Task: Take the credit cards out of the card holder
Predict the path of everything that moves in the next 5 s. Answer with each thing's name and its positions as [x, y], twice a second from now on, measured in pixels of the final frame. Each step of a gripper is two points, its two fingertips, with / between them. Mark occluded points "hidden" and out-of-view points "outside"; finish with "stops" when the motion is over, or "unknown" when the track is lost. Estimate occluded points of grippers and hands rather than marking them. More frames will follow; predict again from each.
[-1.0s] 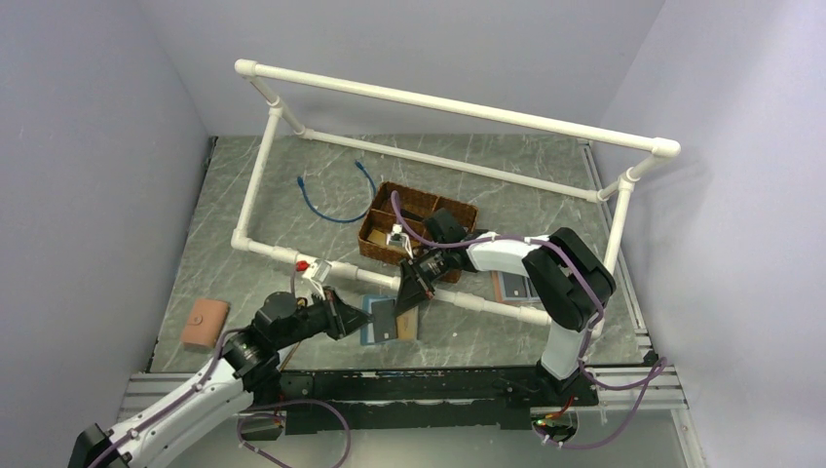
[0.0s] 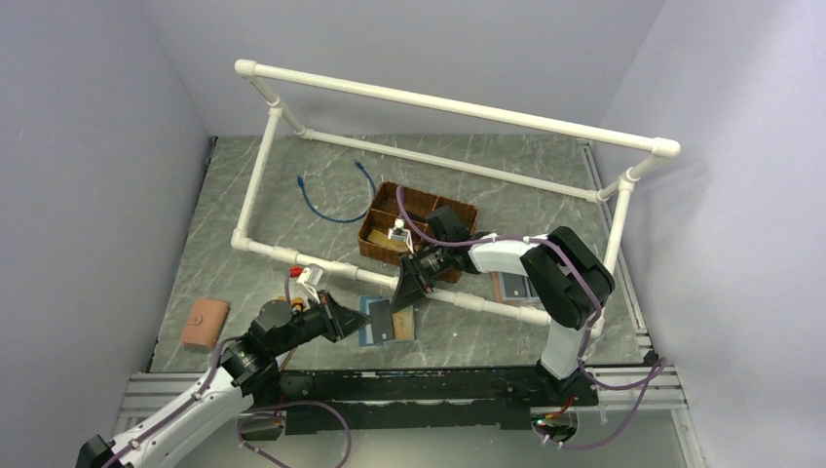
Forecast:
black credit card: [381, 321] [382, 317] [382, 317] [380, 319] [382, 316] [381, 314] [381, 312] [386, 311] [390, 312] [389, 305] [395, 282]
left gripper: [365, 322]/[366, 318] [368, 318]/[369, 314] [367, 317]/[368, 313] [362, 319]/[363, 315] [363, 317]/[364, 314] [361, 314]/[362, 310] [359, 312]/[360, 308] [357, 313]/[358, 309] [345, 326]/[354, 315] [333, 332]/[349, 314] [333, 326]/[348, 307]
right gripper: [391, 312]/[395, 312] [390, 310]/[394, 310] [389, 310]/[393, 310] [388, 311]/[392, 311] [390, 310]/[394, 310] [391, 309]/[395, 309] [391, 308]/[395, 308] [394, 305]/[398, 306] [398, 302]/[402, 303] [399, 296]/[402, 297] [405, 275]/[408, 277]

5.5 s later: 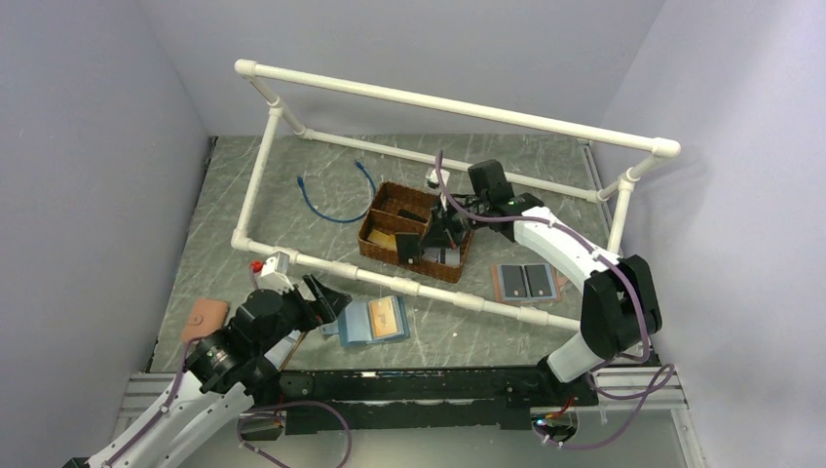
black credit card: [408, 248] [417, 191] [410, 198] [407, 203] [407, 205] [408, 207] [408, 209] stops
left gripper: [334, 319]/[351, 299] [333, 319]/[350, 296] [332, 319]/[349, 297] [334, 320]/[351, 300] [338, 322]/[354, 303] [342, 324]/[358, 307] [345, 325]/[361, 310] [349, 327]/[365, 314] [353, 329]/[368, 317] stops
right gripper: [418, 243]/[421, 246] [426, 188]/[428, 192] [414, 196]/[419, 201] [407, 211]/[413, 217] [403, 230]/[410, 235] [400, 249]/[406, 254] [396, 268]/[403, 272] [393, 287]/[399, 290] [389, 306]/[396, 308] [386, 317]/[393, 318] [384, 318]/[391, 319]

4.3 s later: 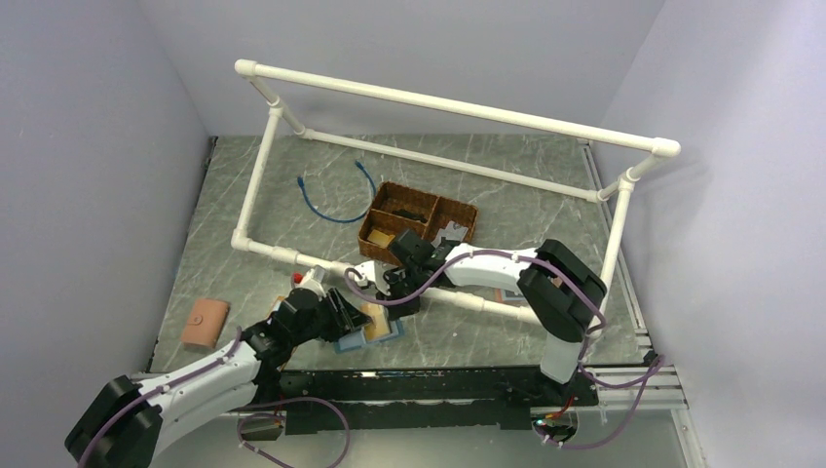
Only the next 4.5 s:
blue card holder: [365, 326] [365, 326] [364, 325] [364, 325] [364, 325] [363, 325] [363, 325] [362, 321] [360, 314] [359, 310]

